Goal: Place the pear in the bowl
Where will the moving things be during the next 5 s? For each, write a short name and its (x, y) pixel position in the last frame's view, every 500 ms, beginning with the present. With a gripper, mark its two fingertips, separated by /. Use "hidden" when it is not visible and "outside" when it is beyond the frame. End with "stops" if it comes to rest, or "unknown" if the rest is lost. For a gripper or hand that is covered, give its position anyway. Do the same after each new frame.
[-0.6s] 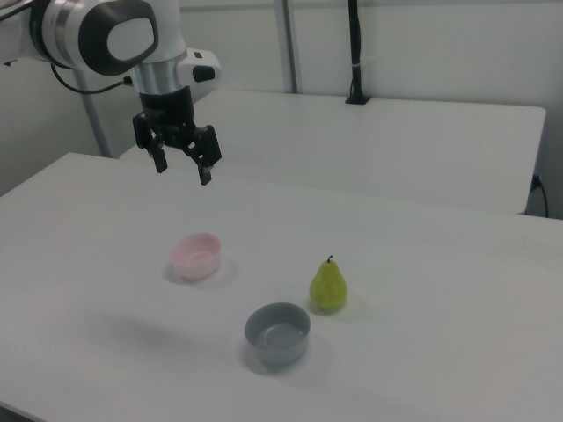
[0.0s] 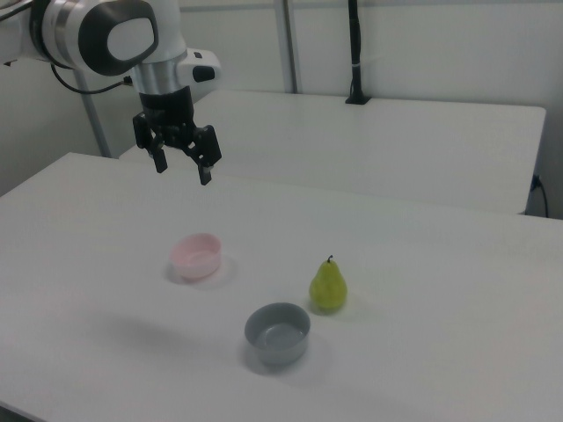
green pear: (328, 287) (328, 287) (328, 287) (328, 287) (328, 287) (328, 287) (328, 287) (327, 286) (318, 280) (310, 274) (271, 236)
gripper: (206, 182)/(166, 171) (210, 182)/(168, 172) (238, 187)/(190, 186) (288, 206)/(242, 205) (332, 238)/(289, 236) (344, 256)/(302, 254) (350, 269)/(308, 266) (345, 279)/(317, 277) (343, 277)/(319, 274) (329, 268)/(307, 266) (293, 232)/(271, 230)

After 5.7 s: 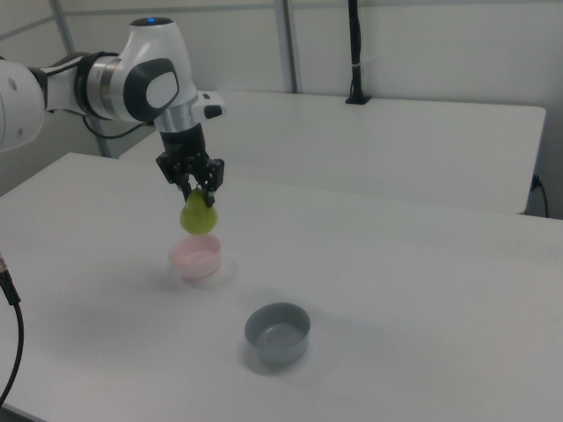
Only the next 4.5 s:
green pear: (199, 213) (192, 224) (192, 232) (195, 239) (199, 246) stops
gripper: (211, 204)/(192, 200) (201, 217)/(183, 213) (206, 228)/(188, 224) (208, 237)/(191, 234) (211, 239)/(188, 234) (215, 222)/(182, 217) (196, 194)/(163, 190) (184, 177)/(150, 166) (197, 177)/(156, 167) (209, 173)/(168, 163)

